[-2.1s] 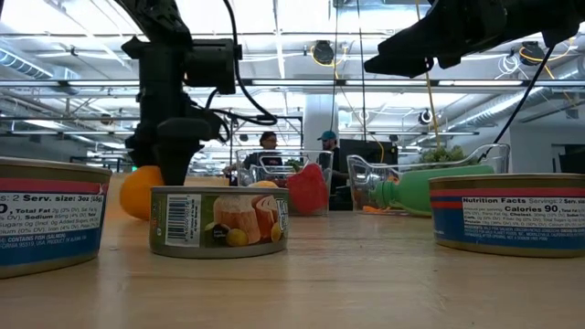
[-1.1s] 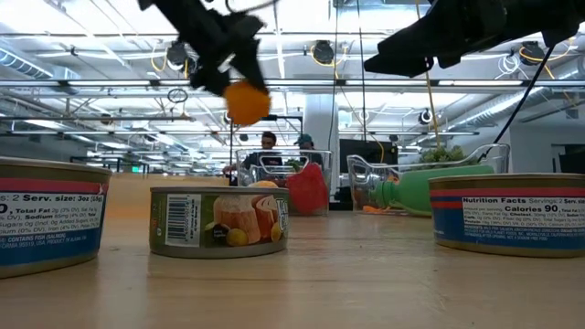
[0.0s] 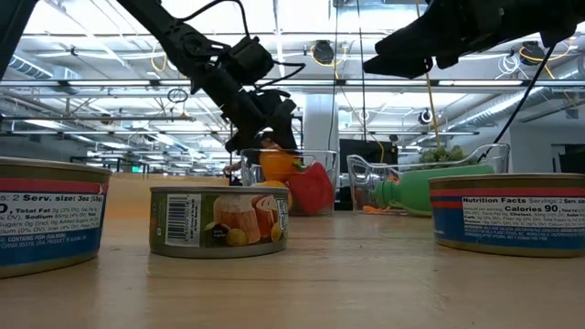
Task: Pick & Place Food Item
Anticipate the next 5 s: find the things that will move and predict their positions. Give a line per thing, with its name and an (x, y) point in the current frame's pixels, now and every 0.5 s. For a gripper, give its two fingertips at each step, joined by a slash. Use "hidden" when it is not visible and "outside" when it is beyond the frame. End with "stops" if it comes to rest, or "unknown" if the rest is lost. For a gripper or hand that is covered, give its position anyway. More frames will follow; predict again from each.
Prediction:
blue and pink salmon can: (511, 215) (511, 215) (511, 215) (511, 215) (511, 215) (510, 216) (484, 218) stops
robot's left gripper: (278, 164)/(301, 154) (282, 153)/(305, 140) (257, 95)/(275, 76) (229, 70)/(235, 46) (181, 58)/(172, 25) (177, 75)/(167, 43) (179, 65)/(169, 31) stops
robot's right gripper: (369, 63)/(360, 78) (368, 64)/(360, 79) (381, 55)/(371, 74) (440, 67)/(407, 109) (556, 139)/(494, 181) (573, 185)/(527, 226) (497, 79)/(446, 153) (450, 180)/(434, 181) (452, 180)/(438, 185) (465, 198)/(446, 196) (464, 197)/(447, 196)

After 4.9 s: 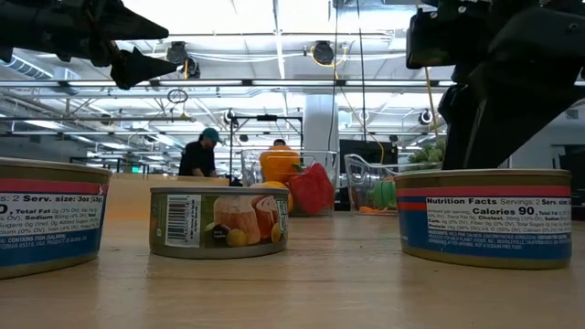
blue and pink salmon can: (484, 218) (484, 218) (484, 219) (486, 220) (482, 219) (477, 215) (463, 212) (458, 212) (458, 212) (458, 212) (450, 210)
robot's left gripper: (179, 65)/(169, 31) (179, 64)/(169, 31) (179, 65)/(169, 31) (179, 65)/(169, 31) (179, 65)/(169, 31) (179, 65)/(169, 31) (179, 65)/(169, 32) (179, 65)/(169, 32) (181, 60)/(171, 24) (214, 87)/(210, 42) (309, 135)/(313, 82)
robot's right gripper: (458, 198)/(443, 193) (457, 198)/(441, 194) (463, 198)/(446, 198) (467, 196)/(447, 200) (461, 226)/(449, 219) (434, 205)/(429, 194) (421, 198)/(423, 181) (407, 156)/(411, 150) (451, 78)/(439, 99) (515, 146)/(460, 162) (527, 228)/(472, 222)

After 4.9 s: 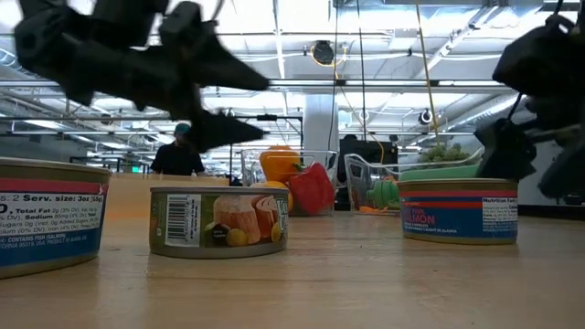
blue and pink salmon can: (458, 212) (430, 204) (401, 197) (386, 201) (372, 206) (364, 208) (358, 206) (343, 187) (345, 186) stops
robot's left gripper: (269, 131)/(272, 82) (395, 158)/(410, 100) (364, 191)/(410, 166) (330, 205)/(378, 185) (343, 180)/(389, 148) (290, 176)/(334, 167) (276, 190)/(320, 187) (235, 215)/(275, 227) (252, 179)/(286, 184) (327, 151)/(319, 175) (349, 169)/(332, 180)
robot's right gripper: (521, 212)/(467, 208) (579, 218)/(496, 229) (576, 212)/(494, 226) (576, 212)/(494, 226) (578, 216)/(496, 228) (579, 219)/(497, 230) (579, 219)/(497, 230) (578, 217)/(496, 229) (578, 217)/(496, 229) (578, 219)/(497, 230) (545, 217)/(480, 228)

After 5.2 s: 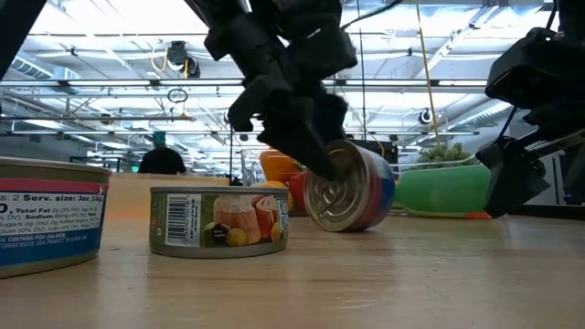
blue and pink salmon can: (349, 186) (368, 178) (257, 136) (198, 153) (186, 183) hidden hidden hidden hidden hidden hidden
robot's left gripper: (354, 167)/(335, 174) (365, 152)/(361, 153) (248, 71)/(254, 68) (171, 157)/(185, 150) (173, 185)/(188, 176) (167, 190)/(189, 178) (178, 166)/(201, 149) (199, 125)/(210, 91) (205, 166)/(208, 140) (195, 184)/(203, 177) (191, 192)/(204, 191)
robot's right gripper: (546, 218)/(481, 229) (548, 222)/(483, 231) (551, 226)/(485, 233) (550, 229)/(485, 235) (544, 229)/(482, 235) (545, 229)/(482, 235) (545, 229)/(483, 235) (537, 228)/(479, 234) stops

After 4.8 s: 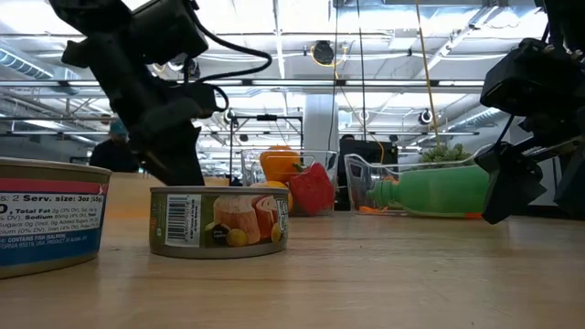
olive green tuna can: hidden hidden hidden (158, 214) (162, 211) (171, 188) (175, 189) (178, 189) (181, 188) (196, 189) (225, 190)
robot's left gripper: (190, 200)/(201, 198) (161, 210)/(175, 200) (148, 212)/(159, 190) (154, 206)/(166, 188) (146, 205)/(161, 200) (123, 208)/(140, 212) (118, 203)/(133, 208) (149, 188)/(139, 203) (190, 172)/(182, 187) (183, 146)/(201, 147) (196, 159)/(225, 149)

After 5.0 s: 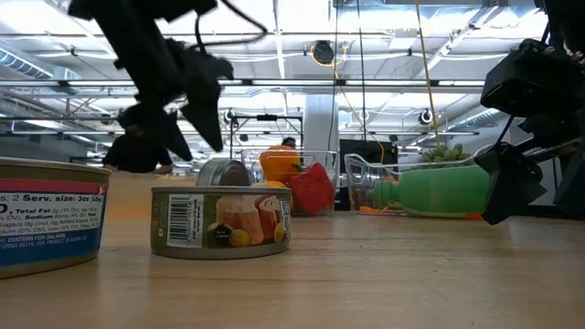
olive green tuna can: (225, 190) (227, 189) (201, 164) (155, 121) (108, 147) (116, 174) hidden hidden hidden hidden hidden
robot's left gripper: (196, 159)/(225, 149) (217, 178)/(248, 171) (229, 185)/(243, 181) (165, 105)/(174, 108) (95, 140)/(104, 150) (110, 161)/(119, 171) (106, 179)/(121, 189) (116, 181)/(142, 197) (129, 165)/(150, 177) (215, 112)/(236, 97) (235, 133)/(251, 107)
robot's right gripper: (536, 229)/(478, 235) (535, 228)/(478, 234) (536, 229)/(478, 235) (530, 230)/(475, 235) (524, 231)/(471, 234) (523, 231)/(471, 234) (526, 235)/(473, 237) (527, 236)/(474, 237) (526, 234)/(473, 236) (526, 233)/(473, 236) (523, 230)/(472, 235)

